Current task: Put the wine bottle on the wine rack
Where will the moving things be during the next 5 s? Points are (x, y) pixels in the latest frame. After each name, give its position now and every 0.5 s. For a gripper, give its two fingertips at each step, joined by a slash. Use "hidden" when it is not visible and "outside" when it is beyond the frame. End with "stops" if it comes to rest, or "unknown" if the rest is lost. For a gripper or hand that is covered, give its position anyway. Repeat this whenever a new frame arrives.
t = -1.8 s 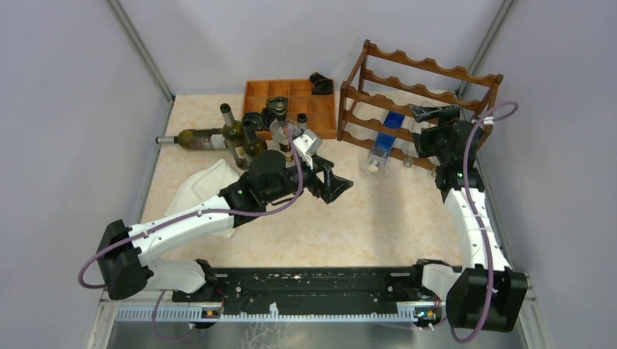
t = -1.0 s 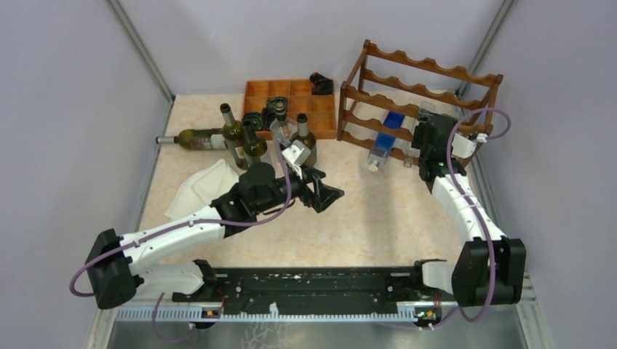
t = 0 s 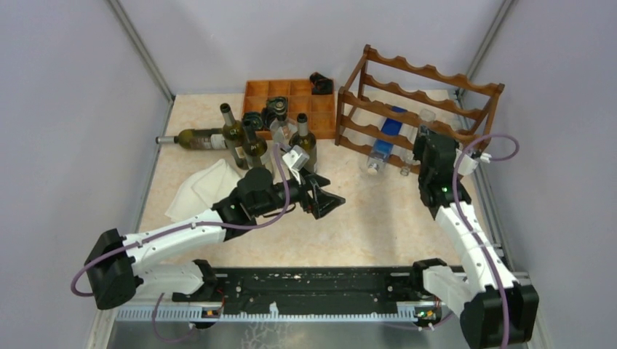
robot's left gripper: (331, 183)/(345, 199) (345, 193)/(361, 209) (356, 178)/(375, 193) (369, 154)/(390, 167) (366, 154)/(386, 166) (372, 150)/(391, 160) (371, 150)/(388, 159) (368, 150)/(384, 159) (366, 152)/(382, 161) (367, 149)/(385, 159) (370, 149)/(389, 160)
robot's right gripper: (422, 126)/(421, 128) (428, 134)/(425, 146) (443, 134)/(440, 150) (442, 140)/(438, 156) (441, 140)/(437, 156) (440, 141)/(436, 157) (439, 142)/(435, 157) stops

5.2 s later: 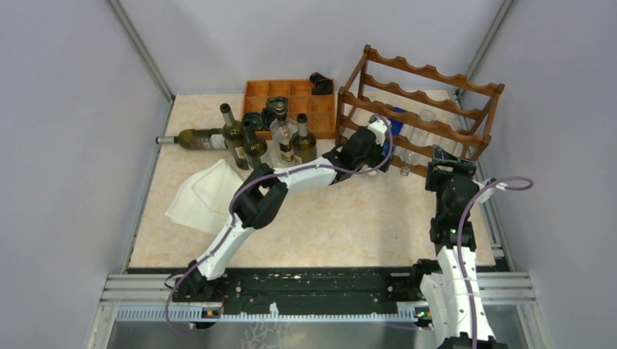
blue square bottle: (388, 139) (389, 138) (390, 137) (391, 134) (392, 131) stops
robot's left gripper: (372, 147)/(391, 158) (372, 149)/(388, 157) (370, 150)/(385, 159) (371, 147)/(387, 155) (375, 143)/(391, 150) (374, 143)/(390, 150) (377, 139)/(393, 145) (379, 136)/(395, 142) (377, 135)/(397, 142) (372, 129)/(396, 139) (366, 162)/(381, 180)
robot's right gripper: (436, 146)/(432, 162) (437, 147)/(432, 162) (437, 147)/(432, 162) (436, 147)/(432, 162) (436, 147)/(431, 162) (435, 147)/(431, 162) (435, 147)/(431, 162) (435, 147)/(431, 162) (434, 149)/(430, 164) (433, 152)/(430, 167) (421, 153)/(427, 165)

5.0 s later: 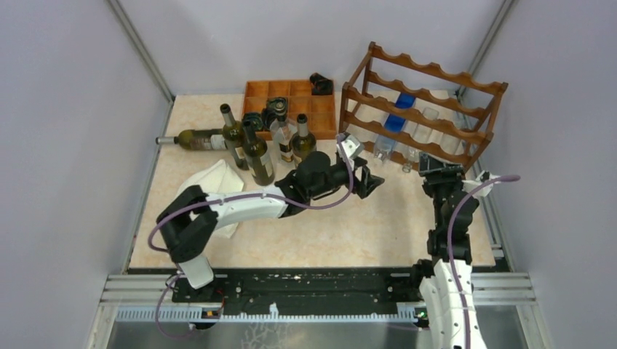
green wine bottle with brown label: (304, 149) (304, 149) (304, 149) (304, 149) (304, 149) (304, 149) (304, 149) (304, 149) (304, 149) (304, 158) (304, 185)
robot's left gripper: (367, 161)/(383, 178) (333, 204)/(341, 226) (304, 231)/(310, 249) (301, 230)/(309, 246) (300, 230)/(310, 246) (300, 229)/(310, 246) (302, 216)/(313, 235) (299, 143)/(323, 159) (293, 122)/(315, 132) (304, 125)/(312, 129) (286, 165)/(293, 169)
robot's right gripper: (423, 152)/(428, 165) (395, 147)/(408, 152) (372, 150)/(384, 152) (369, 166)/(370, 166) (378, 162)/(378, 162) (381, 159)/(382, 159) (353, 163)/(371, 156) (341, 188)/(354, 182) (340, 191)/(352, 185) (340, 191)/(352, 186) (342, 196)/(353, 183)

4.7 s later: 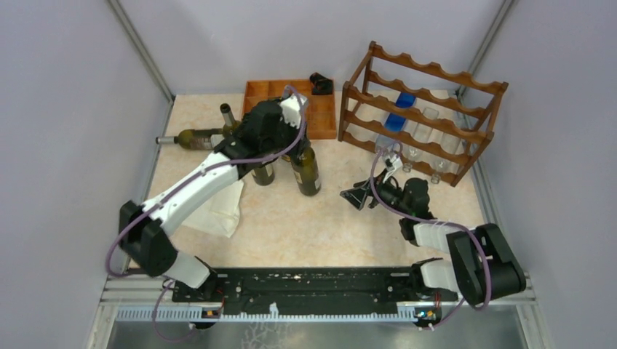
green wine bottle with brown label: (305, 166) (303, 201) (304, 217) (306, 218) (309, 219) (312, 220) (316, 224) (319, 232) (317, 233) stops
robot's left gripper: (302, 138)/(310, 142) (280, 187)/(286, 189) (275, 197)/(280, 198) (271, 201)/(274, 199) (277, 203)/(280, 202) (279, 204)/(281, 202) (275, 205)/(286, 205) (282, 219)/(293, 226) (299, 241)/(304, 244) (304, 251)/(308, 253) (305, 254)/(307, 255)
robot's right gripper: (341, 192)/(353, 185) (334, 205)/(344, 187) (322, 225)/(332, 198) (312, 234)/(320, 205) (311, 238)/(316, 209) (312, 235)/(315, 212) (330, 236)/(328, 212) (341, 236)/(335, 213) stops

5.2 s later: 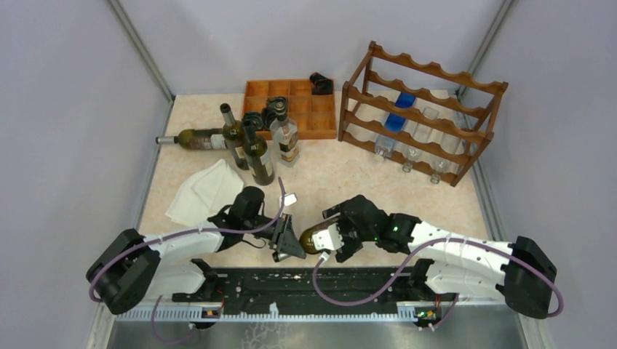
green wine bottle with brown label: (315, 237) (316, 230) (317, 222) (318, 214) (317, 213) (315, 211) (315, 211) (315, 212) (316, 214) (335, 209) (345, 191)
wooden wine rack: (421, 113) (421, 113) (421, 113) (421, 113) (421, 113) (421, 113) (422, 113) (422, 117) (421, 128) (421, 135) (422, 136)
blue square bottle: (393, 126) (393, 126) (393, 126) (393, 126) (393, 126) (393, 126) (394, 126) (394, 131) (393, 143) (392, 152) (392, 153)
clear glass bottle: (419, 138) (419, 138) (419, 138) (419, 138) (419, 138) (419, 138) (420, 138) (421, 142) (421, 152) (421, 159) (421, 160)
clear glass bottle: (446, 151) (446, 151) (446, 151) (446, 151) (446, 151) (446, 151) (446, 151) (447, 154) (449, 160) (450, 165) (450, 165)
robot's left gripper: (304, 255)/(306, 256) (301, 251)/(303, 252) (299, 246)/(301, 248) (300, 243)/(302, 244) (298, 243)/(300, 244) (297, 242)/(299, 244) (297, 242)/(299, 244) (297, 241)/(299, 243) (298, 243)/(301, 244) (319, 234)/(324, 235) (333, 221)/(339, 222)
robot's right gripper: (339, 240)/(330, 211) (331, 231)/(331, 198) (357, 154)/(384, 145) (367, 122)/(380, 136) (391, 111)/(390, 131) (396, 107)/(392, 124) (395, 103)/(392, 113) (397, 109)/(396, 113) (401, 126)/(400, 129) (402, 137)/(401, 141) (402, 140)/(401, 143)

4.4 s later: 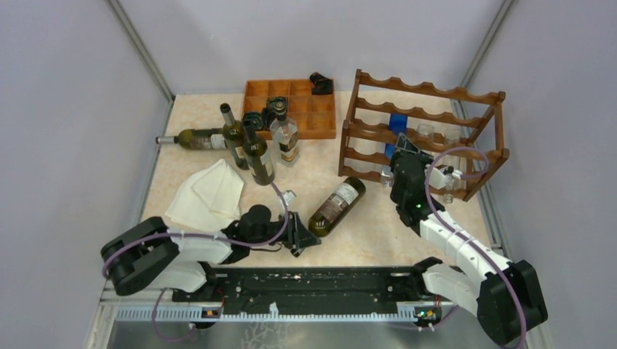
green wine bottle with brown label: (334, 211) (344, 193) (354, 176) (362, 160) (364, 160) (364, 156) stops
robot's left gripper: (317, 239)/(321, 240) (331, 223)/(337, 224) (346, 203)/(353, 203) (357, 189)/(364, 188) (360, 185)/(368, 183) (355, 176)/(371, 171) (339, 188)/(359, 184) (325, 198)/(343, 206) (303, 207)/(318, 222) (292, 207)/(307, 221) (290, 208)/(305, 222)
robot's right gripper: (401, 136)/(400, 139) (402, 140)/(401, 143) (402, 140)/(401, 143) (402, 140)/(401, 143) (402, 139)/(400, 142) (402, 136)/(399, 143) (406, 136)/(400, 154) (395, 167)/(401, 179) (366, 193)/(380, 201) (356, 186)/(369, 194) (352, 181)/(363, 192)

